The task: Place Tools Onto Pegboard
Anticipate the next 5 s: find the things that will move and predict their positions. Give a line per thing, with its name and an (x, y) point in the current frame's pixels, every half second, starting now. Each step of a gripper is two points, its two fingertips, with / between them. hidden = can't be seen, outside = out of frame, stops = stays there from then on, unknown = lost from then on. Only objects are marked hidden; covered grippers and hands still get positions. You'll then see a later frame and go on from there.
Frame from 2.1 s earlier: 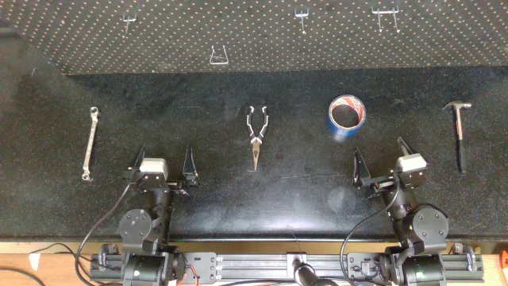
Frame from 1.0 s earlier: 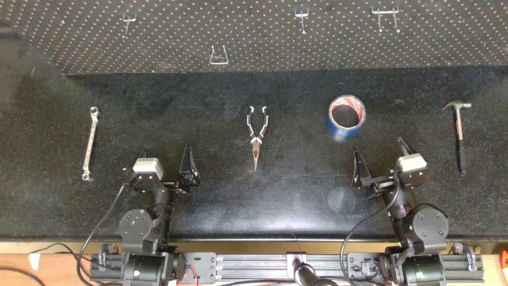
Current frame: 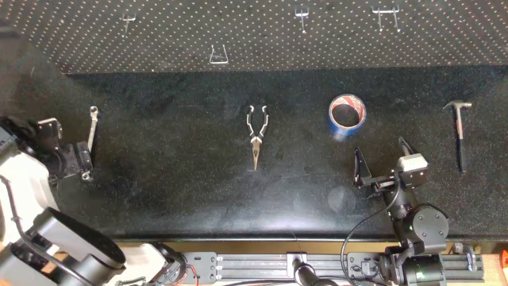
silver wrench: (90, 144) (89, 128) (88, 113) (117, 73) (126, 79) (134, 66) (141, 50) (144, 44) stops
left gripper: (68, 153)/(92, 150) (75, 138)/(92, 136) (81, 122)/(92, 122) (115, 86)/(123, 85) (124, 89)/(132, 88) (134, 88)/(149, 87) (144, 93)/(172, 91) (202, 112)/(237, 111) (240, 122)/(272, 122) (243, 122)/(268, 122) (247, 122)/(264, 122)

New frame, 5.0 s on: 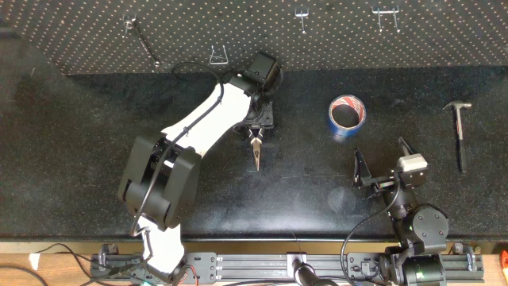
needle-nose pliers: (256, 135) (245, 130) (213, 43) (220, 47) (224, 50) stops
blue tape roll: (347, 115) (347, 115) (347, 115) (347, 115) (347, 115) (347, 115) (347, 115) (347, 115) (347, 115) hidden (301, 32)
left gripper: (247, 122)/(264, 122) (236, 112)/(255, 112) (202, 37)/(220, 37) (200, 39)/(231, 37) (186, 63)/(226, 61) (153, 122)/(196, 120) (151, 145)/(195, 145) stops
right gripper: (356, 147)/(400, 137) (356, 147)/(400, 137) (356, 147)/(400, 137) (356, 147)/(400, 137) (356, 147)/(400, 137) (356, 147)/(400, 137) (353, 145)/(396, 134) (336, 133)/(375, 123) (330, 125)/(348, 119) (324, 106)/(331, 103) (288, 46)/(295, 43)

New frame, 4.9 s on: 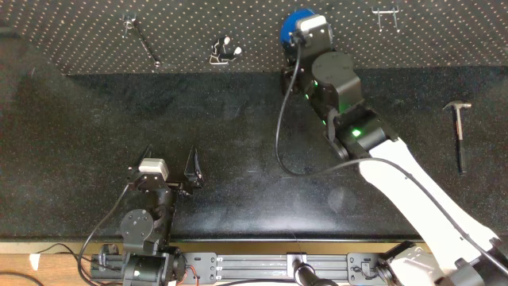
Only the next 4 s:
claw hammer: (459, 133) (459, 133) hidden hidden (437, 53) (402, 48) (384, 33) stops
right gripper: (289, 47)/(295, 44) (283, 41)/(292, 38) (436, 141)/(473, 146) (433, 117)/(459, 120) (430, 92)/(444, 94) (398, 75)/(407, 76) (372, 74)/(402, 75) (352, 139)/(394, 127) (350, 151)/(393, 136)

